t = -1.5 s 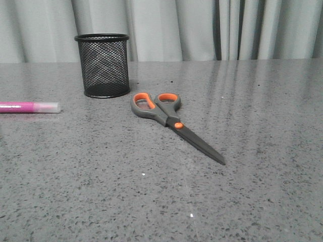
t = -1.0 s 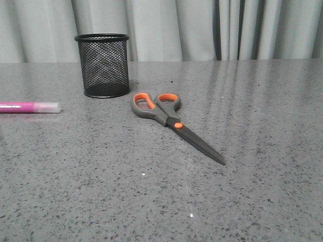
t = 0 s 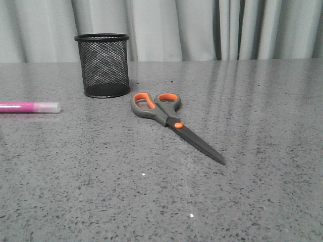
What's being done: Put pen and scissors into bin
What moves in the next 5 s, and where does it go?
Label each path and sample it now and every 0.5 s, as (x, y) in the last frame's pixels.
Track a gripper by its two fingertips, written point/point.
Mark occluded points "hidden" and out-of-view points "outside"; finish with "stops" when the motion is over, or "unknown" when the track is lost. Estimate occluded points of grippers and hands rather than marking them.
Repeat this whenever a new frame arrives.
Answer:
pink pen with clear cap: (23, 107) (23, 107) (23, 107) (23, 107) (23, 107) (23, 107) (24, 107) (29, 81) (66, 6) (117, 22) (113, 51)
robot's left gripper: outside outside outside outside outside outside (24, 108)/(18, 122) (24, 111)/(22, 114) outside (129, 26)/(132, 25) (122, 26)/(133, 24)

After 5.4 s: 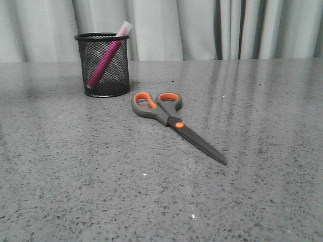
grey and orange scissors: (173, 122) (173, 122) (173, 122) (173, 122) (173, 122) (173, 122) hidden hidden hidden hidden (91, 30)
robot's right gripper: outside outside outside (165, 71)/(195, 69) (154, 114)/(182, 108) (155, 127)/(183, 117) (155, 125)/(167, 120) outside outside outside (75, 17)/(88, 17)

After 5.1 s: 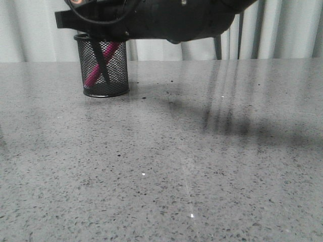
grey and orange scissors: (91, 30) (92, 32) (91, 37) stops
robot's right gripper: (76, 21)/(89, 21) (74, 24)/(91, 23) outside outside outside stops

